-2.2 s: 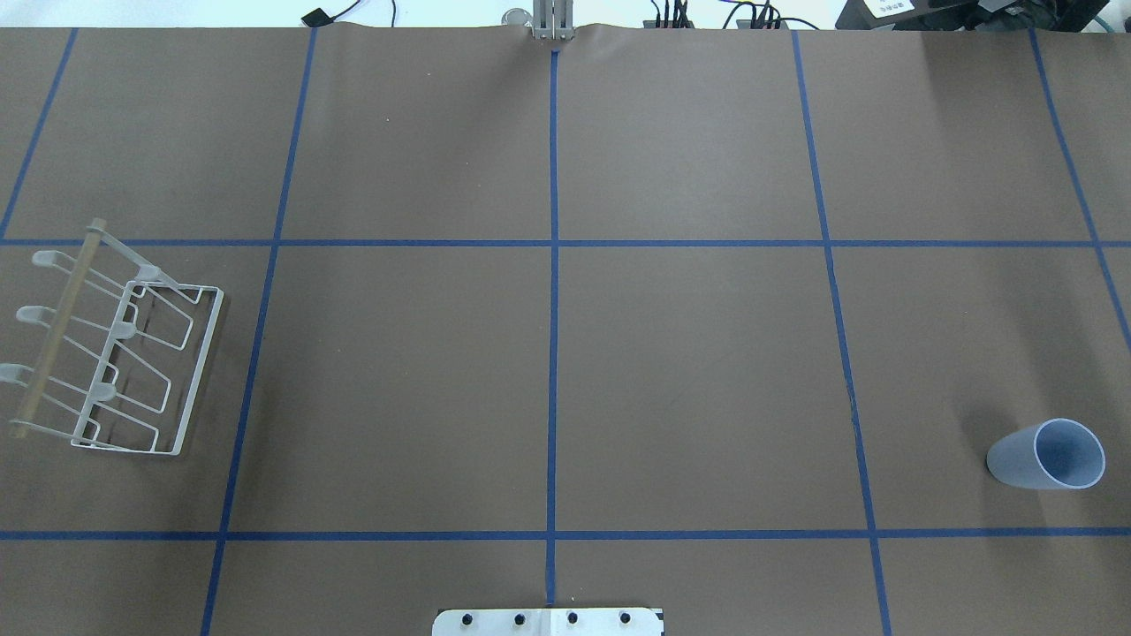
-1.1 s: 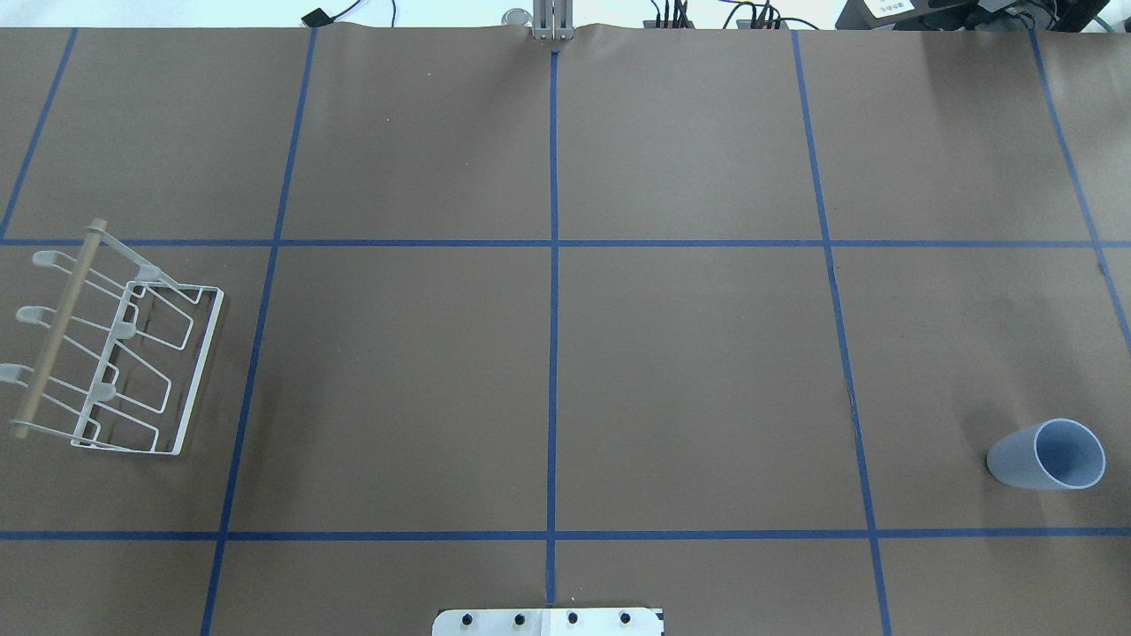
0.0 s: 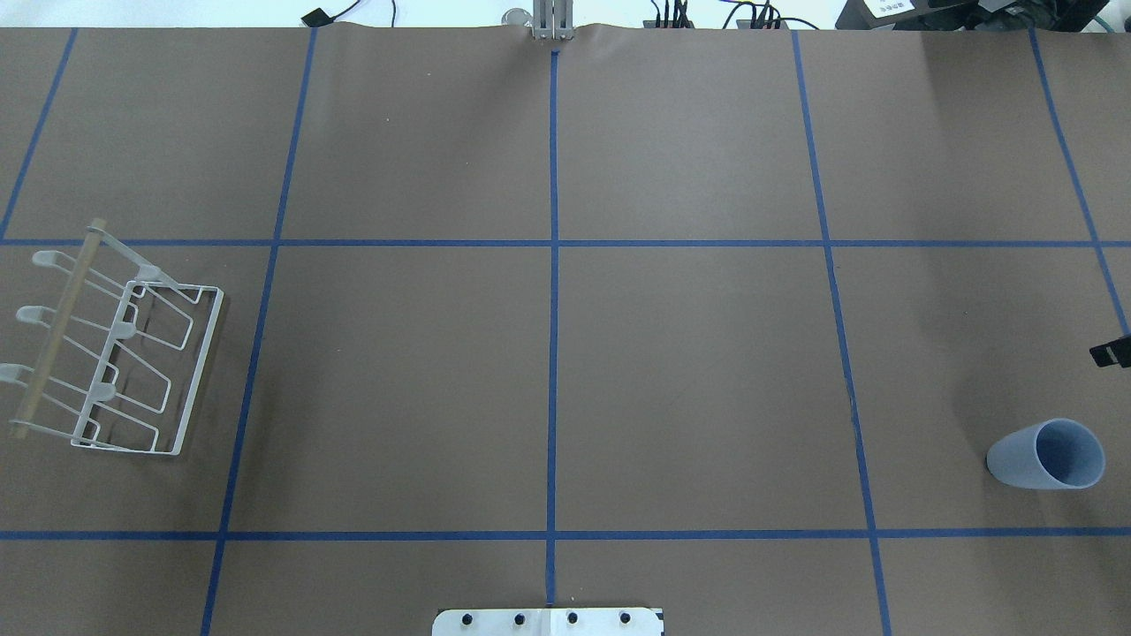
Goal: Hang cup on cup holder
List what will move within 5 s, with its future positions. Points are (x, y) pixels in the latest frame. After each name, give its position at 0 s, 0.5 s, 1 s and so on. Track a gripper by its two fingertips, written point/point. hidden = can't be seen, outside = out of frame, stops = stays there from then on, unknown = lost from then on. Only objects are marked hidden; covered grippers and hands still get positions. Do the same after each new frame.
light blue cup: (1046, 456) (1046, 456) (1045, 455) (1031, 439) (1016, 423) (960, 343) (868, 247) (779, 200) (698, 204) (621, 210) (550, 217)
robot's left gripper: outside outside outside outside outside outside outside outside (114, 94)/(148, 75) (254, 130)/(287, 72) (349, 219)/(376, 143)
robot's right gripper: (1093, 358)/outside (1065, 419)/(1127, 394) (1060, 432)/(1110, 410) (1065, 430)/(1075, 425) (1050, 413)/(1053, 411) (997, 330)/(1000, 329) (891, 228)/(894, 228) (834, 194)/(837, 194) (760, 189)/(761, 189) (654, 227)/(655, 228) (591, 235)/(591, 235)

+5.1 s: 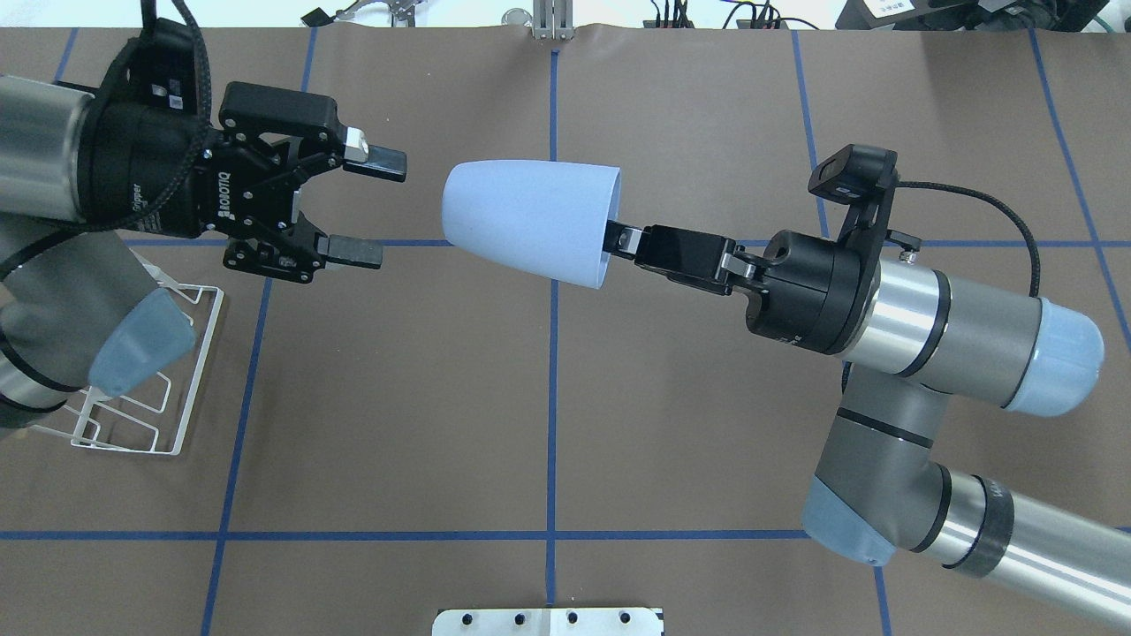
light blue cup: (534, 219) (525, 230) (517, 243) (509, 253) (506, 254) (510, 260) (509, 257) (493, 216) (447, 179) (389, 142) (299, 103)
robot's left gripper: (372, 240)/(395, 161) (416, 264)/(429, 165) (434, 274)/(446, 171) (441, 288)/(454, 186) (453, 292)/(461, 200) (469, 295)/(473, 224) (467, 291)/(470, 220) (457, 261)/(456, 186) (408, 189)/(399, 109) (354, 173)/(363, 114) (245, 107)/(267, 62)
robot's right gripper: (586, 231)/(587, 232) (575, 246)/(575, 246) (565, 265)/(565, 265) (560, 264)/(560, 265) (555, 268)/(555, 269) (554, 268)/(554, 269) (584, 260)/(577, 271) (675, 272)/(663, 284) (781, 218)/(790, 240) (887, 176)/(923, 202) (996, 215)/(1055, 220)

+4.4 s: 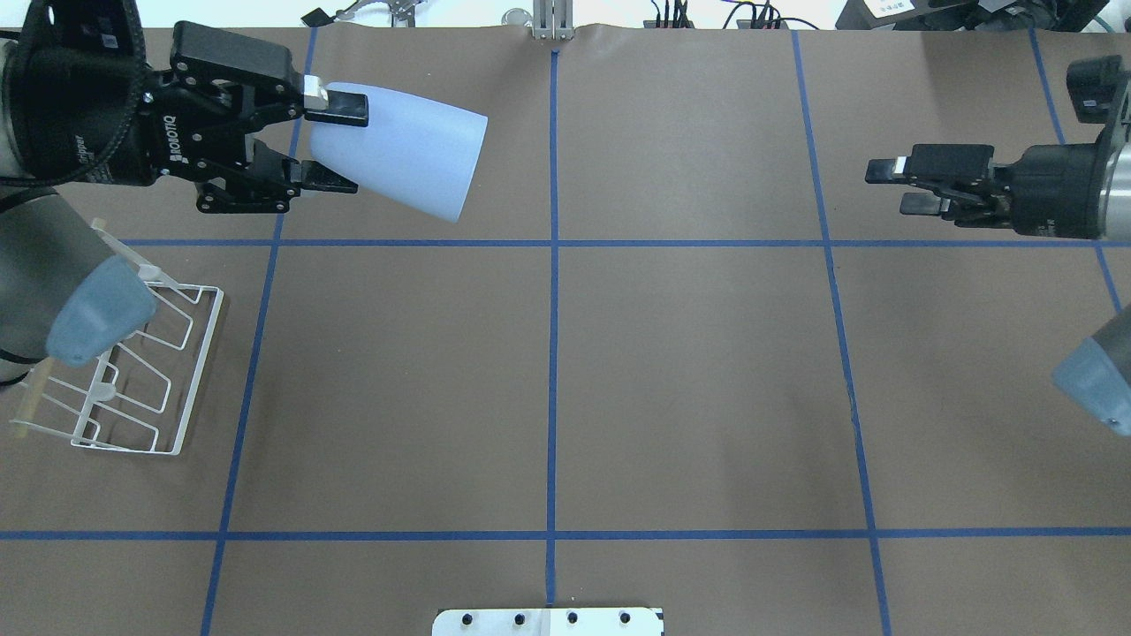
light blue cup: (403, 148) (313, 109) (236, 93) (183, 122) (130, 152) (104, 191) (108, 221) (121, 230) (138, 238) (149, 248) (156, 260)
robot's left gripper: (367, 177)/(371, 114) (262, 117)/(284, 70) (180, 91)/(210, 60) (114, 83)/(152, 72) (61, 105)/(114, 116) (42, 173)/(103, 195) (56, 206)/(113, 230) (73, 208)/(127, 231) (91, 222)/(143, 245) (113, 226)/(161, 248) (117, 242)/(164, 264)
robot's right gripper: (869, 175)/(901, 203) (978, 209)/(1033, 218) (1094, 231)/outside outside outside stops

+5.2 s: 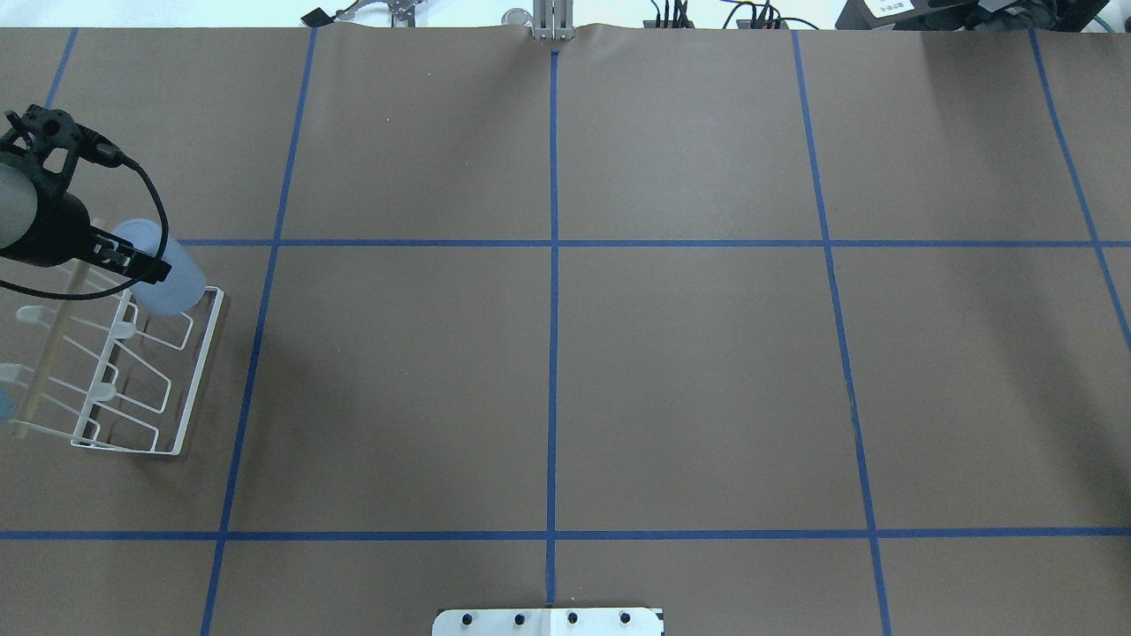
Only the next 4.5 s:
light blue cup: (159, 267) (164, 268) (182, 274) stops
robot's left gripper: (122, 249)/(168, 270) (135, 250)/(178, 272) (122, 240)/(182, 271) (39, 210)/(110, 243) outside outside outside stops

